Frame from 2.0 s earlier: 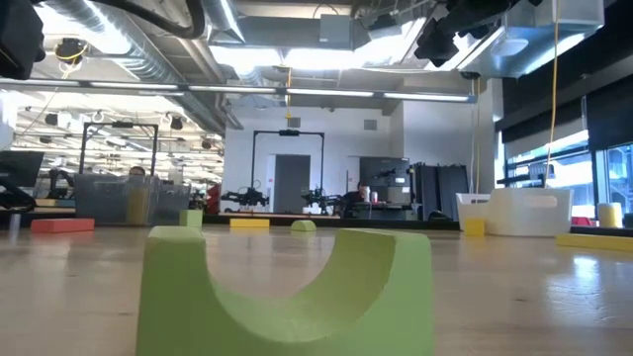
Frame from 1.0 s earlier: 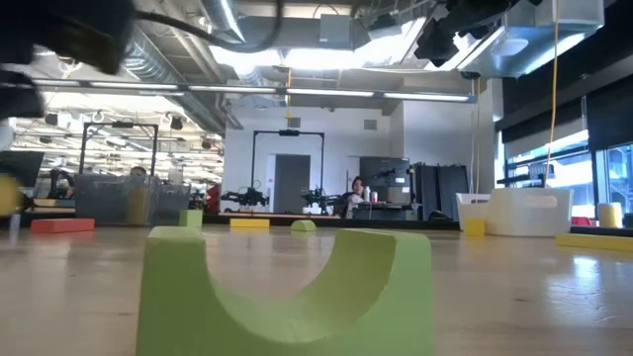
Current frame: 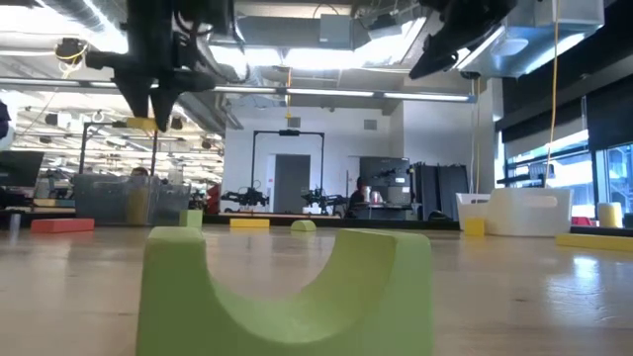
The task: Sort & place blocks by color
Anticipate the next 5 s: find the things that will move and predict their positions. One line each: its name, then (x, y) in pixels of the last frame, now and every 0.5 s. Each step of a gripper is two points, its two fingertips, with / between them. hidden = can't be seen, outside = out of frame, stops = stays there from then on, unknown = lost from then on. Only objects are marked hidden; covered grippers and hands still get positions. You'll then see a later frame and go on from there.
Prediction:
flat yellow block: (143, 125) (141, 147) (138, 174) (133, 204) (132, 217) stops
robot's left gripper: (147, 127)/(159, 131) (141, 150)/(151, 155) (138, 175)/(149, 179) (139, 177)/(153, 182) (182, 164)/(195, 164) (254, 139)/(255, 127) (256, 85)/(247, 58) (249, 4)/outside outside (58, 39)/outside (59, 39)/outside
robot's right gripper: (421, 62)/(411, 77) (411, 55)/(402, 69) (410, 54)/(402, 69) (410, 54)/(402, 69) (398, 58)/(403, 76) (398, 61)/(402, 78) (421, 44)/(408, 65) (451, 20)/(421, 40) outside/(435, 21) (511, 78)/(454, 114) (608, 116)/(498, 180)

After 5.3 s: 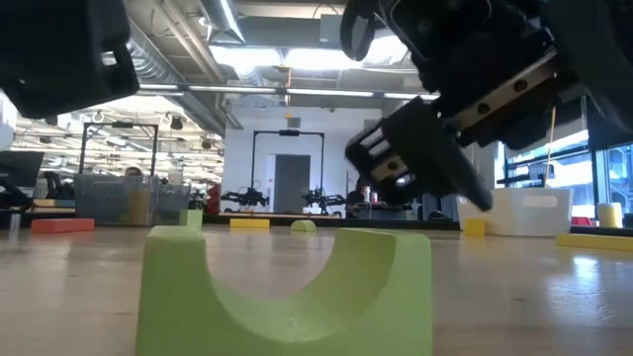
green arch block: (286, 295) (220, 295) (155, 295) (129, 295) (129, 295) (129, 295) (129, 295) (129, 295) (129, 295) (129, 295) (136, 295)
robot's left gripper: (110, 41)/outside outside outside (30, 33)/outside (102, 44)/outside (204, 16)/outside outside (217, 115)/(252, 2) (214, 114)/(256, 4) (199, 218)/(238, 156) (235, 240)/(277, 200)
robot's right gripper: outside/(491, 178) outside/(453, 233) (468, 44)/(292, 162) outside/(279, 43) outside/(303, 45) outside/(350, 17) outside/(381, 2) stops

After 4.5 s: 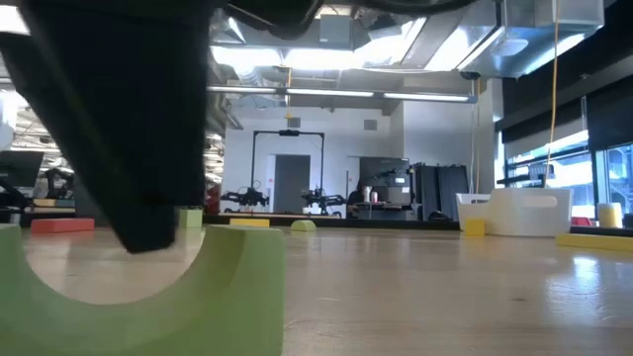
green arch block: (129, 295) (136, 295) (150, 296) (245, 301) (183, 267) (168, 257) (175, 255) (179, 264) (171, 263) (177, 260) (215, 255)
robot's left gripper: (199, 218)/(238, 156) (235, 240)/(277, 200) (264, 233)/(314, 178) outside (172, 346)/outside (167, 322)/outside (171, 320)/(168, 341) (185, 278)/(184, 281) (176, 268)/(175, 268) (209, 260)/(210, 261) (256, 249)/(259, 250)

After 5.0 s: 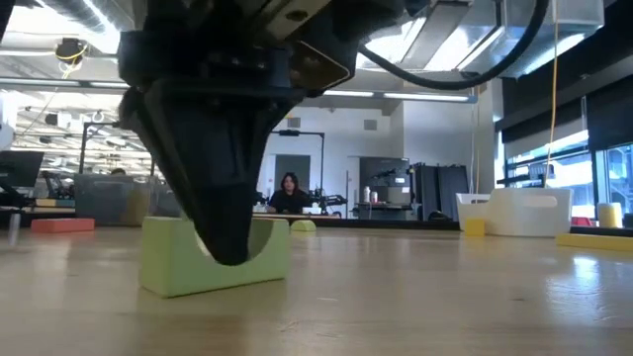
green arch block: (215, 255) (224, 253) (240, 253) (250, 254) (250, 254) (247, 254) (240, 254) (232, 253) (229, 253) (225, 252) (218, 249)
robot's left gripper: (256, 249)/(259, 250) (266, 251)/(277, 250) (285, 207)/(296, 204) (273, 179)/(287, 175) (273, 182)/(319, 172) (259, 185)/(345, 164) (263, 194)/(345, 176) (244, 249)/(333, 240) (247, 282)/(335, 280) (248, 277)/(304, 280) (234, 268)/(244, 270)

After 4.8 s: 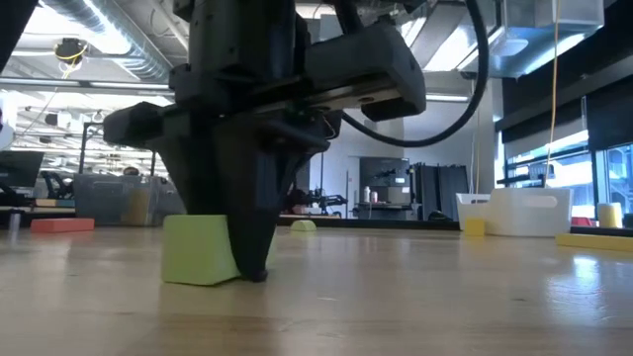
robot's left gripper: (243, 276)/(255, 278) (225, 189)/(233, 189) (61, 42)/(67, 42) outside outside outside outside (121, 44)/(134, 40) (198, 78)/(207, 75) (249, 106)/(257, 100) (243, 111)/(251, 106)
robot's right gripper: outside outside outside outside outside outside outside outside (386, 41)/(399, 60) (358, 79)/(362, 94) (312, 157)/(318, 164)

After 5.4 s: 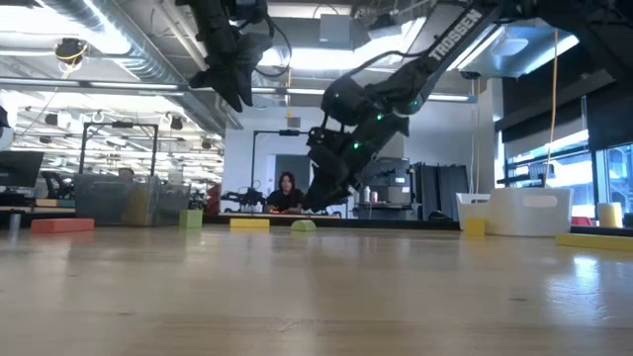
robot's left gripper: (242, 112)/(249, 107) (242, 112)/(249, 107) (242, 112)/(249, 107) (242, 112)/(249, 107) (240, 113)/(247, 109) (240, 115)/(247, 111) (240, 115)/(247, 111) (235, 127)/(242, 123) (228, 144)/(235, 140) (236, 142)/(242, 138) (239, 141)/(245, 137)
robot's right gripper: (304, 207)/(313, 210) (302, 216)/(313, 215) (306, 220)/(318, 220) (294, 174)/(304, 181) (311, 171)/(311, 171) (317, 213)/(317, 213) (322, 210)/(322, 210) (312, 188)/(313, 190) (308, 192)/(312, 196) (290, 190)/(301, 199) (304, 212)/(318, 220)

